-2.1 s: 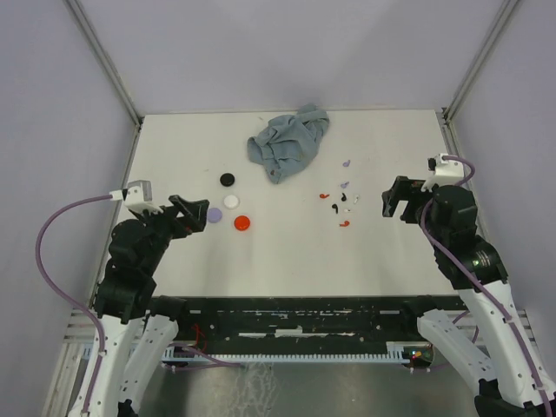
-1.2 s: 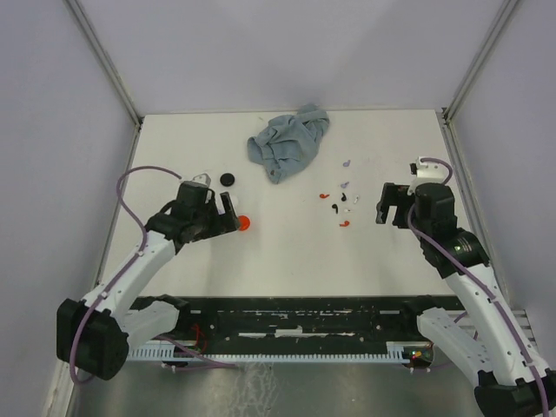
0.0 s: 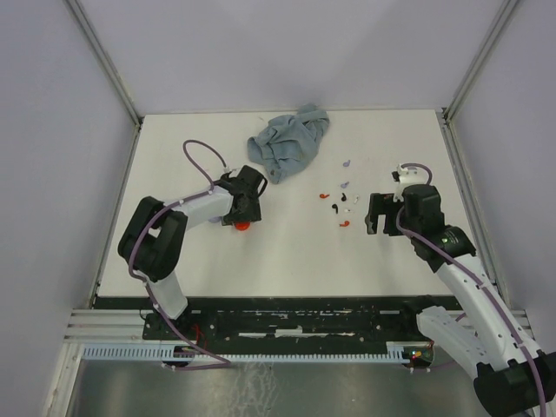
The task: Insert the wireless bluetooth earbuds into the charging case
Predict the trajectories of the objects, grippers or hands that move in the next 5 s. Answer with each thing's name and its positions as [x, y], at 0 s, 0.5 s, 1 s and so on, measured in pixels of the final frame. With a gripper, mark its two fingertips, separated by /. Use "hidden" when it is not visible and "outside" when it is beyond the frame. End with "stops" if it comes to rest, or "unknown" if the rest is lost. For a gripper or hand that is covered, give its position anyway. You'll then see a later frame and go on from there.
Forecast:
red charging case: [242, 223] [245, 223] [255, 220] [266, 214] [269, 204] [269, 202] [268, 200] [277, 198] [284, 204] [290, 215] [291, 217]
robot's left gripper: [232, 223]/[252, 220] [236, 223]/[250, 220] [251, 219]/[262, 211] [264, 221]/[270, 207] [268, 208]/[269, 193] [269, 208]/[270, 193] [267, 206]/[268, 189] [249, 202]/[261, 192] [260, 205]/[271, 222] [283, 216]/[284, 232] [288, 218]/[288, 230]
robot's right gripper: [367, 219]/[397, 217] [359, 217]/[388, 215] [331, 211]/[356, 207] [289, 213]/[311, 206] [269, 213]/[288, 206] [264, 206]/[276, 202] [265, 204]/[270, 202] [278, 203]/[282, 199] [286, 206]/[289, 202] [293, 218]/[295, 213] [293, 222]/[294, 217]

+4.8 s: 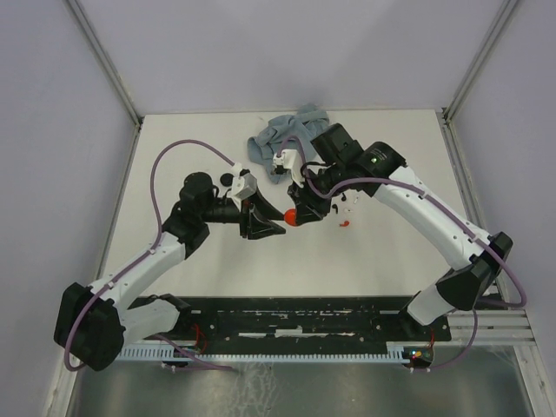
red charging case: [292, 217] [289, 218] [287, 218] [283, 218] [279, 212] [277, 206] [276, 205] [272, 204] [266, 202] [262, 200] [262, 200]
robot's left gripper: [286, 219]/[286, 231] [289, 217]/[288, 227] [288, 220]/[288, 225] [282, 219]/[283, 224] [278, 208]/[279, 214] [277, 206]/[278, 212] [278, 212]/[279, 217] [275, 211]/[276, 217] [264, 203]/[267, 209] [259, 202]/[263, 208] [260, 202]/[263, 207]
robot's right gripper: [295, 221]/[296, 216] [291, 222]/[292, 217] [291, 223]/[291, 217] [293, 218]/[295, 203] [280, 208]/[283, 194] [278, 204]/[281, 190] [279, 194]/[285, 181] [284, 186]/[297, 169] [314, 200]/[339, 190] [334, 212]/[357, 214] [344, 218]/[354, 221]

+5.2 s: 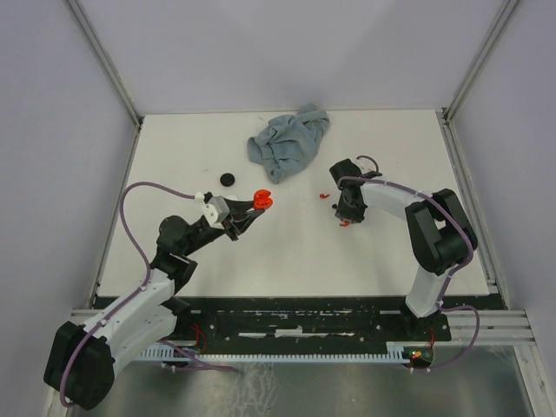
red earbud: [345, 224] [345, 224] [345, 224] [336, 214] [326, 202] hidden hidden hidden hidden hidden hidden
robot's right gripper: [344, 219]/[353, 221] [343, 219]/[352, 222] [344, 222]/[350, 223] [345, 224]/[348, 224] [326, 194]/[330, 193] [302, 180]/[304, 176] [274, 196]/[275, 192] [268, 197]/[270, 193] [267, 198]/[268, 193] [267, 198]/[268, 194] [266, 207]/[267, 201]

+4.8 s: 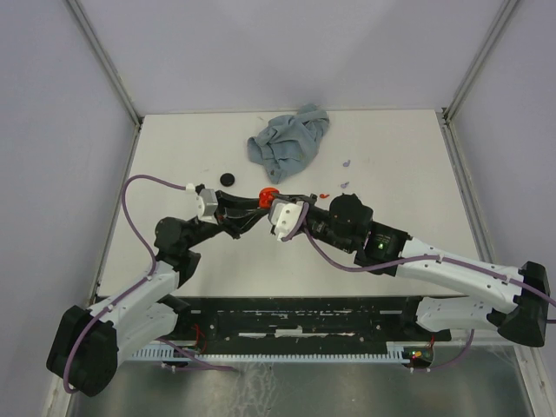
red charging case: [268, 198] [268, 198] [268, 201] [268, 201] [265, 199] [261, 198] [256, 197] stops
red earbud: hidden [270, 202] [270, 203] [269, 204] [266, 202] [262, 200] [258, 199] stops
robot's left gripper: [268, 201]/[270, 206] [267, 201]/[270, 207] [267, 203]/[269, 209] [267, 204]/[270, 210] [267, 204]/[270, 210] [266, 205]/[268, 211] [253, 201]/[256, 205] stops
robot's right gripper: [267, 201]/[269, 195] [266, 211]/[269, 201] [268, 206]/[283, 183] [270, 205]/[288, 186] [279, 205]/[296, 186] [294, 197]/[312, 180] [312, 195]/[330, 186] [316, 193]/[330, 187] [312, 196]/[326, 190] [315, 207]/[327, 202] [319, 201]/[330, 197]

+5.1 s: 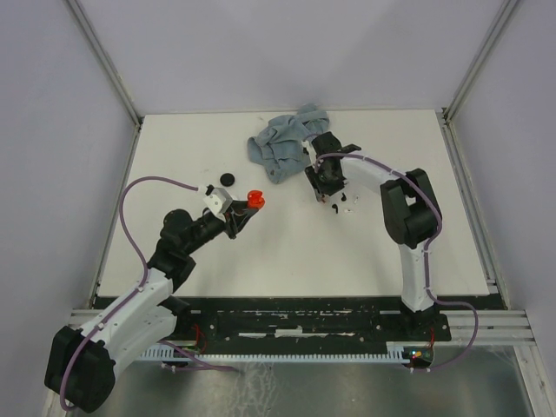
red charging case: [255, 200] [256, 200] [258, 199] [260, 197] [264, 193] [266, 185] [266, 184] [265, 182] stops
red earbud: [257, 202] [258, 202] [260, 202] [262, 200] [265, 196] [268, 188] [267, 187] [265, 185] stops
red earbud: [324, 198] [324, 199] [323, 203] hidden hidden [275, 180] [265, 179] stops
robot's left gripper: [253, 203]/[257, 207] [254, 204]/[258, 208] [256, 203]/[260, 207] [257, 201]/[261, 205] [262, 197]/[265, 202] [264, 187]/[267, 193] [265, 186]/[268, 192] [264, 183]/[267, 189] stops
robot's right gripper: [319, 199]/[329, 194] [319, 199]/[327, 195] [319, 199]/[323, 197] [317, 192]/[321, 190] [288, 183]/[292, 182] [274, 174]/[277, 172] [263, 174]/[266, 172] [261, 176]/[264, 174] [262, 177]/[265, 174] [264, 179]/[268, 176] [265, 183]/[271, 178]

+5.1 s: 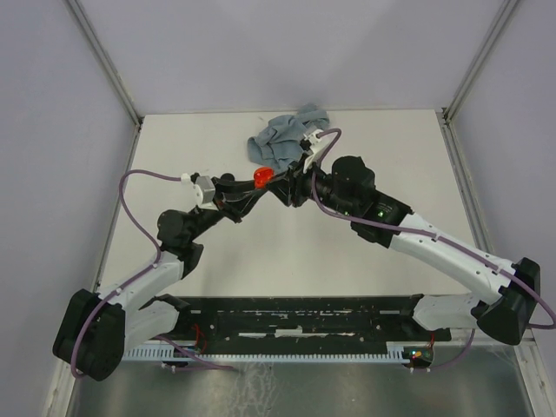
red charging case: [263, 177] [264, 179] [266, 181] [266, 182] [265, 182] [266, 183] [274, 194] [277, 202] [277, 202] [276, 201] [278, 213]
robot's left gripper: [263, 181]/[266, 186] [264, 183]/[267, 188] [265, 185]/[268, 190] [265, 186]/[268, 191] [265, 186]/[268, 191] [267, 187]/[270, 191] [272, 198]/[274, 203] [276, 204]/[277, 210] [276, 203]/[278, 209] [274, 201]/[276, 204] [284, 232]/[287, 232]
robot's right gripper: [265, 184]/[271, 178] [264, 188]/[275, 177] [265, 198]/[276, 187] [265, 195]/[277, 184] [261, 194]/[272, 184] [255, 197]/[264, 187] [267, 192]/[280, 176] [269, 206]/[278, 188] [271, 209]/[278, 191] [284, 212]/[297, 195] [313, 223]/[334, 213]

